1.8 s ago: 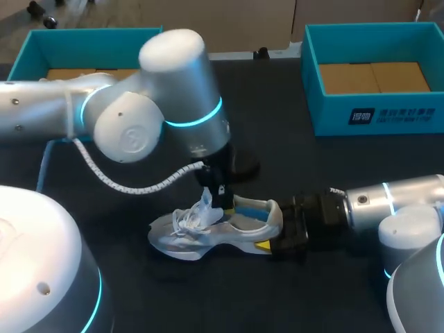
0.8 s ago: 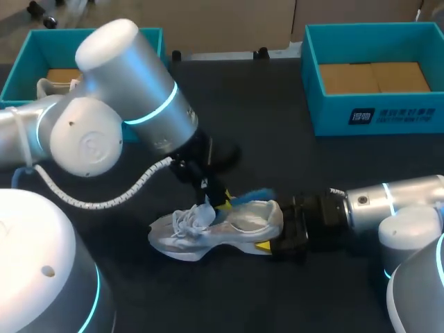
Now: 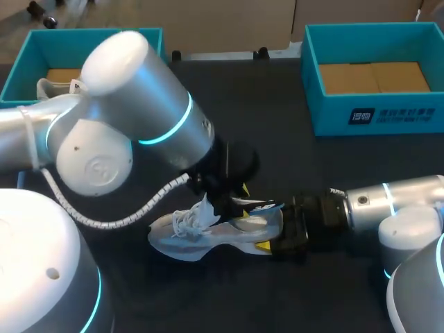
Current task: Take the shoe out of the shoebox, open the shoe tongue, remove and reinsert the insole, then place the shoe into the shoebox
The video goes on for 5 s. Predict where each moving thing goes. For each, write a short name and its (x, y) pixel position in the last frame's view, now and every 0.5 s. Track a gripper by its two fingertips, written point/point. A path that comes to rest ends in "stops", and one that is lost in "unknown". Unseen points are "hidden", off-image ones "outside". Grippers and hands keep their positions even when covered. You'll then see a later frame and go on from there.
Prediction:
blue and black insole: (225, 219) (225, 219) (225, 219) (225, 219) (225, 219) (225, 219) (228, 216) (232, 216) (234, 215) (234, 214) (250, 204)
robot's left gripper: (244, 197)/(244, 217) (248, 210)/(249, 215) (251, 208)/(251, 210) (241, 206)/(243, 231) (243, 211)/(247, 233) (247, 209)/(252, 229) (252, 213)/(253, 215) (255, 204)/(258, 212) (248, 204)/(255, 223) (247, 208)/(251, 218) (260, 206)/(261, 208)

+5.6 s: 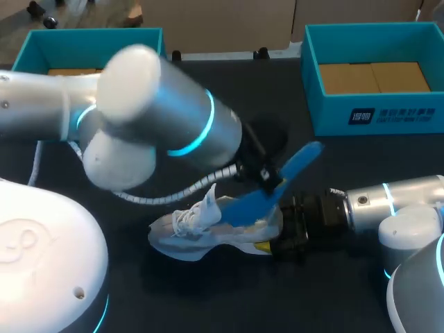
blue and black insole: (268, 191) (288, 161) (280, 130) (279, 93) (257, 75) (232, 70) (209, 68) (203, 74) stops
robot's left gripper: (280, 182)/(281, 184) (304, 154)/(304, 155) (294, 121)/(294, 122) (289, 91)/(290, 92) (263, 56)/(263, 57) (251, 34)/(250, 35) (210, 38)/(210, 38) (205, 44)/(204, 45) stops
robot's right gripper: (255, 245)/(253, 217) (255, 245)/(253, 217) (255, 245)/(253, 217) (255, 245)/(253, 217) (255, 245)/(253, 217) (255, 245)/(253, 217) (255, 245)/(253, 217) (258, 248)/(256, 215) (268, 248)/(268, 215) (278, 224)/(278, 194) (274, 218)/(277, 190)

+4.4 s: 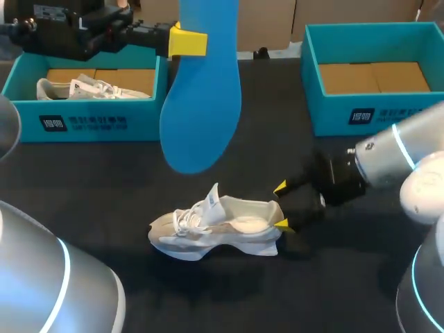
white sneaker: (216, 229) (216, 229) (216, 229) (216, 229) (216, 229) (216, 229) (216, 229) (216, 230) (207, 214) (205, 214) (222, 204)
robot's right gripper: (277, 227)/(276, 197) (275, 218)/(278, 190) (259, 214)/(267, 186) (257, 226)/(265, 196) (252, 218)/(257, 187) (243, 211)/(246, 182) (241, 222)/(245, 196) (242, 218)/(243, 212) (236, 212)/(236, 211) (231, 220)/(232, 219) (248, 219)/(250, 219)

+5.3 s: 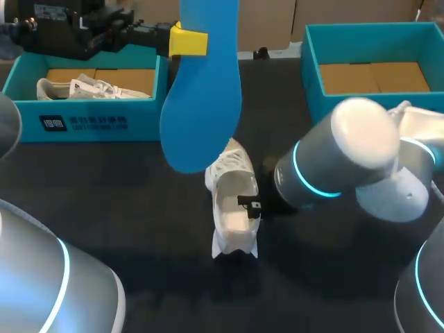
blue and black insole: (203, 74) (203, 74) (203, 74) (203, 74) (203, 74) (203, 74) (203, 72) (207, 61) (210, 56) (222, 65) (231, 82)
robot's left gripper: (206, 44)/(205, 45) (206, 44)/(205, 45) (206, 44)/(205, 45) (206, 44)/(205, 45) (206, 44)/(205, 45) (206, 44)/(205, 45) (206, 44)/(205, 45) (209, 38)/(209, 39) (209, 56)/(208, 59) (221, 69)/(220, 71) (230, 78)/(229, 81)
robot's right gripper: (250, 218)/(252, 218) (254, 219)/(255, 219) (249, 218)/(257, 219) (238, 201)/(269, 204) (256, 183)/(284, 192) (272, 148)/(296, 162) (274, 119)/(291, 140) (281, 102)/(289, 127) (285, 99)/(291, 125) stops

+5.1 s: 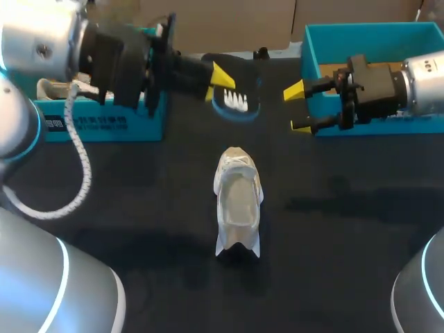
blue and black insole: (232, 86) (232, 91) (231, 97) (231, 102) (237, 104) (241, 106) (244, 108) (244, 108) (244, 108) (245, 106) (245, 112)
robot's left gripper: (233, 87)/(232, 89) (231, 97)/(230, 99) (227, 114)/(227, 115) (227, 110)/(227, 111) (240, 113)/(240, 115) (245, 114)/(245, 115) (247, 115)/(247, 116) (248, 115)/(247, 116) (248, 115)/(247, 116) (247, 115)/(247, 116) (241, 110)/(236, 126)
robot's right gripper: (284, 98)/(291, 125) (284, 98)/(291, 124) (284, 98)/(291, 124) (284, 98)/(291, 124) (269, 83)/(274, 110) (255, 84)/(259, 111) (252, 90)/(254, 106) (245, 95)/(247, 107) (245, 100)/(246, 107) (247, 102)/(247, 104) (247, 108)/(247, 109)

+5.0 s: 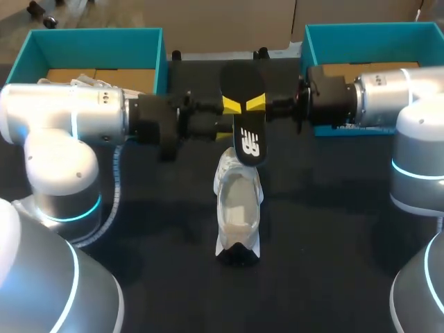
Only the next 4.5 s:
blue and black insole: (245, 112) (246, 123) stops
robot's left gripper: (241, 110)/(236, 126) (218, 98)/(200, 125) (217, 69)/(194, 99) (236, 44)/(201, 68) (254, 53)/(212, 64) (264, 53)/(221, 57) (253, 58)/(210, 57) (236, 63)/(195, 74) (223, 76)/(191, 96) (218, 81)/(196, 107)
robot's right gripper: (247, 108)/(247, 109) (248, 119)/(248, 120) stops

